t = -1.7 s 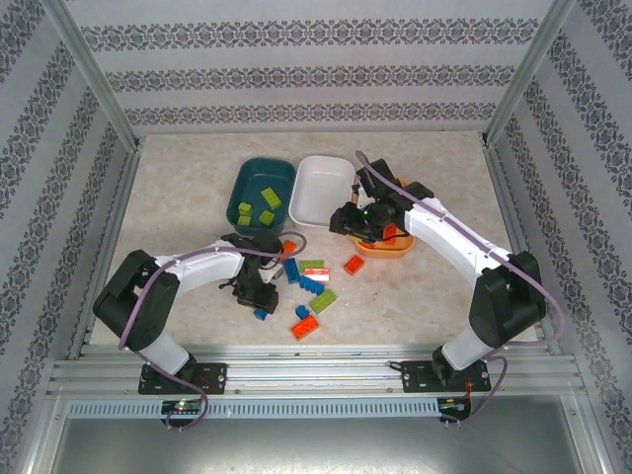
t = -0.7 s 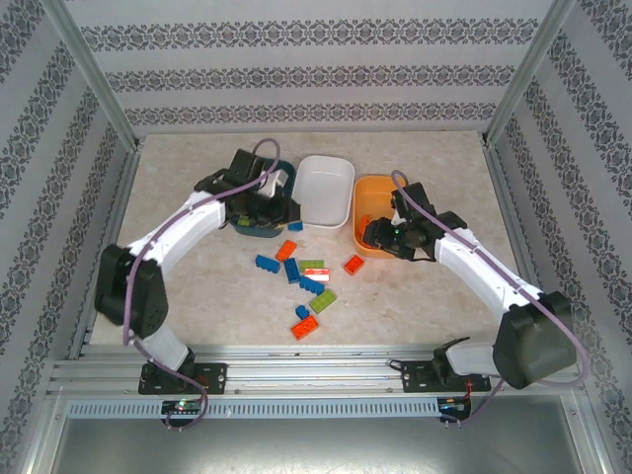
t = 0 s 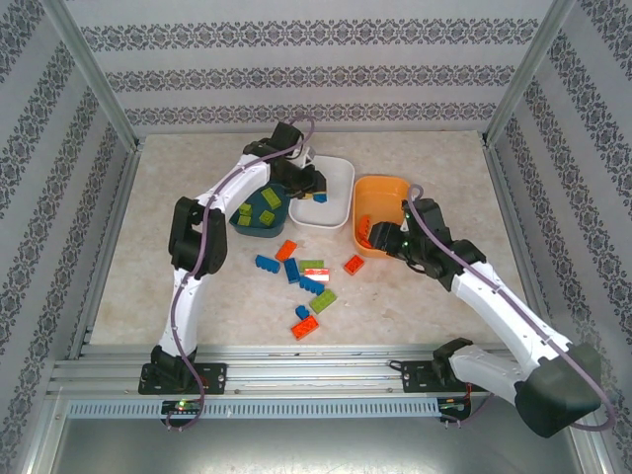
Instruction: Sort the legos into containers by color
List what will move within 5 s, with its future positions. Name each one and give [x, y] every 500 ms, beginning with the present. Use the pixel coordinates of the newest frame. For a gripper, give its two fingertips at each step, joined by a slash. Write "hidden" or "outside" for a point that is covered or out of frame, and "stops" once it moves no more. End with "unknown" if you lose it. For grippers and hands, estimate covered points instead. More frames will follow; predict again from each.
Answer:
blue lego brick: [320, 194] [324, 199] [329, 205] [332, 208] [332, 208] hidden hidden hidden hidden [333, 208] [333, 208]
blue lego brick: [311, 285] [311, 285] [311, 285] [311, 285] [311, 285] [313, 273] [316, 261] [313, 246] [310, 230] [307, 217] [307, 217]
robot's left gripper: [318, 194]/[323, 191] [316, 200]/[329, 196] [267, 210]/[283, 205] [238, 239]/[255, 234] [235, 244]/[253, 239] [236, 244]/[253, 239] [236, 245]/[254, 239] [231, 242]/[248, 237] [245, 269]/[266, 265] [274, 287]/[296, 292] [290, 306]/[308, 319]
robot's right gripper: [374, 234]/[390, 240] [346, 242]/[364, 245] [307, 283]/[324, 274] [300, 293]/[315, 281] [308, 292]/[319, 282] [312, 291]/[318, 285] [314, 271]/[321, 266] [322, 201]/[329, 202] [318, 208]/[330, 212] [331, 209]/[345, 214] [364, 245]/[379, 250]

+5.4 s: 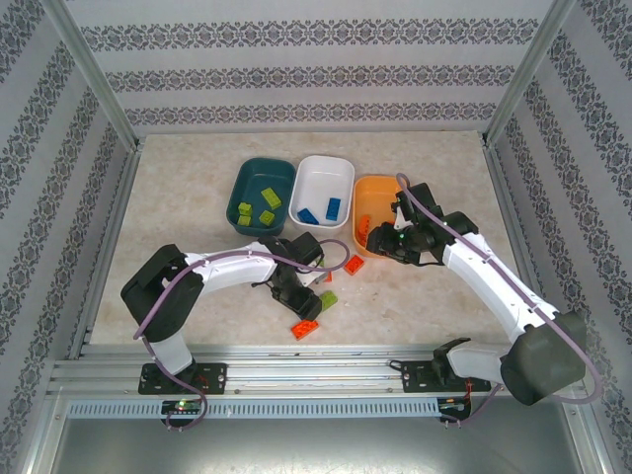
small blue lego brick: hidden hidden hidden [303, 225] [316, 212] [317, 209] [325, 219] [333, 221] stops
robot's left gripper: [295, 305]/[311, 316] [295, 305]/[306, 313] [290, 286]/[298, 290] [298, 223]/[306, 221] [315, 208]/[323, 205] [312, 206]/[321, 204] [313, 209]/[325, 208] [309, 212]/[323, 211] [283, 221]/[300, 222] [258, 247]/[282, 251] [253, 249]/[277, 255]
robot's right gripper: [371, 247]/[384, 252] [372, 249]/[384, 254] [371, 249]/[383, 253] [373, 255]/[386, 260] [381, 278]/[394, 284] [383, 295]/[397, 301] [383, 295]/[398, 302] [379, 293]/[397, 302] [358, 280]/[376, 287] [337, 259]/[359, 265] [337, 265]/[359, 270]

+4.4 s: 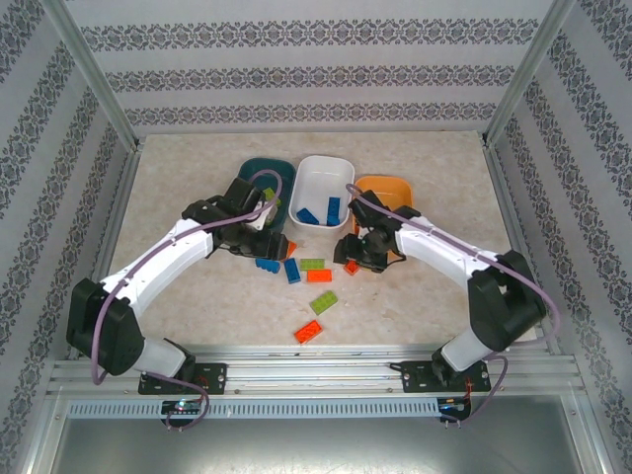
green lego brick: [323, 301] [323, 301] [323, 301] [323, 301] [328, 296] [331, 293] [333, 293] [332, 294] [334, 294] [336, 293] [319, 262]
robot's left gripper: [260, 249]/[283, 252] [254, 245]/[279, 251] [251, 254]/[276, 259] [249, 252]/[274, 257] [247, 251]/[272, 256] [247, 251]/[273, 256] [244, 250]/[270, 257] [238, 256]/[264, 263] [237, 256]/[264, 263] [234, 258]/[261, 263] [230, 254]/[258, 259]
robot's right gripper: [340, 262]/[362, 267] [338, 262]/[360, 268] [325, 285]/[348, 288] [321, 299]/[349, 301] [318, 298]/[347, 301] [332, 291]/[360, 295] [319, 290]/[347, 294] [319, 300]/[345, 299] [324, 300]/[350, 297] [324, 298]/[346, 293] [304, 268]/[325, 268]

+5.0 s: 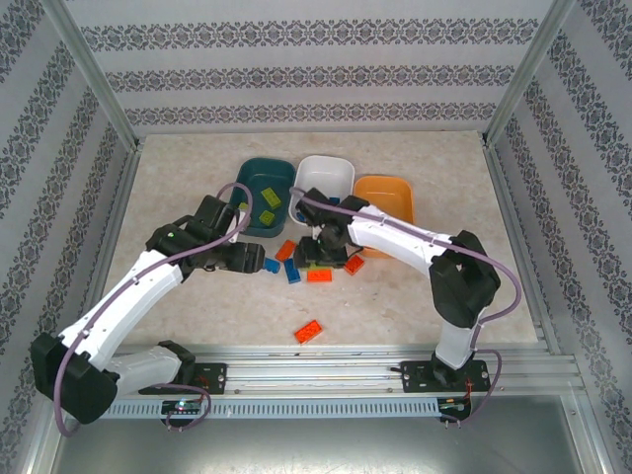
green lego brick: [319, 262] [295, 242] [270, 221] [261, 213] stops
green lego brick: [311, 265] [311, 265] [311, 265] [311, 265] [311, 265] [311, 265] [311, 265] [311, 265] [311, 254] [275, 205] [258, 200]
robot's left gripper: [230, 254]/[258, 259] [214, 248]/[245, 252] [215, 251]/[245, 256] [227, 249]/[256, 253] [228, 247]/[258, 251] [222, 248]/[252, 251] [219, 249]/[249, 252] [217, 251]/[247, 253] [220, 250]/[250, 253] [217, 247]/[247, 249] [211, 249]/[241, 250]
robot's right gripper: [303, 267]/[324, 267] [252, 210]/[271, 218] [259, 209]/[282, 220] [297, 237]/[322, 241] [305, 260]/[330, 259] [300, 261]/[326, 259] [299, 263]/[325, 261] [302, 264]/[322, 262] [301, 250]/[322, 250] [270, 195]/[288, 205] [263, 183]/[283, 195]

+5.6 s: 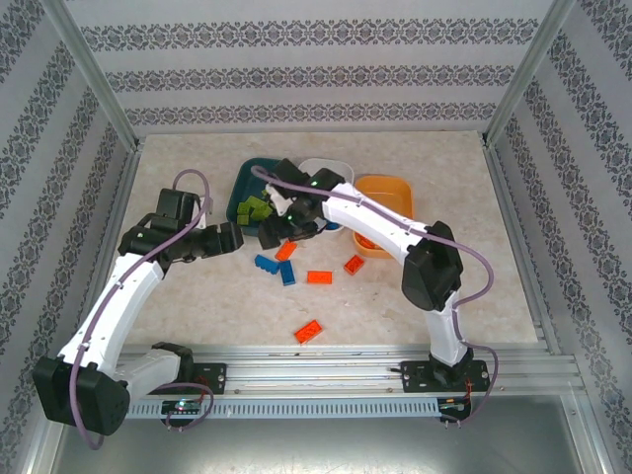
blue lego brick: [267, 264] [267, 264] [268, 264] [271, 265] [267, 270] [268, 274] [281, 254] [296, 228] [311, 203] [314, 198] [314, 198]
robot's left gripper: [210, 245]/[238, 239] [199, 259]/[227, 249] [195, 268]/[224, 258] [195, 268]/[224, 258] [195, 268]/[225, 258] [196, 269]/[225, 259] [196, 269]/[225, 259] [199, 269]/[228, 259] [223, 275]/[253, 267] [265, 275]/[295, 279] [282, 273]/[302, 278]
robot's right gripper: [268, 244]/[291, 239] [259, 259]/[277, 249] [249, 265]/[264, 256] [257, 264]/[270, 256] [259, 264]/[274, 255] [259, 273]/[274, 264] [263, 267]/[273, 262] [276, 210]/[286, 210] [314, 181]/[332, 186] [337, 218]/[356, 223] [352, 228]/[370, 235]

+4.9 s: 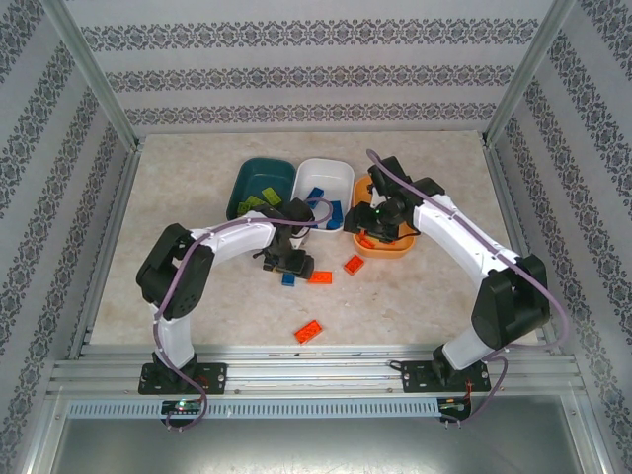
blue lego brick: [289, 274] [291, 273] [302, 206] [321, 183] [331, 180] [339, 183] stops
short orange lego brick: [354, 265] [354, 265] [354, 265] [354, 265] [354, 265] [354, 265] [354, 265] [354, 265] [349, 263] [345, 262] [341, 261]
robot's left gripper: [282, 271]/[304, 277] [288, 272]/[297, 274] [295, 205]/[304, 204] [322, 186]/[327, 179] [324, 172]/[332, 160] [321, 167]/[332, 155] [289, 184]/[310, 176] [262, 220]/[285, 214] [242, 221]/[265, 213] [235, 224]/[258, 215] [238, 226]/[261, 217]
robot's right gripper: [349, 230]/[368, 236] [356, 225]/[374, 231] [358, 229]/[375, 236] [364, 238]/[381, 246] [360, 239]/[378, 246] [358, 231]/[376, 238] [363, 233]/[386, 245] [352, 254]/[376, 265] [343, 258]/[364, 267] [344, 263]/[358, 269] [335, 259]/[345, 262]

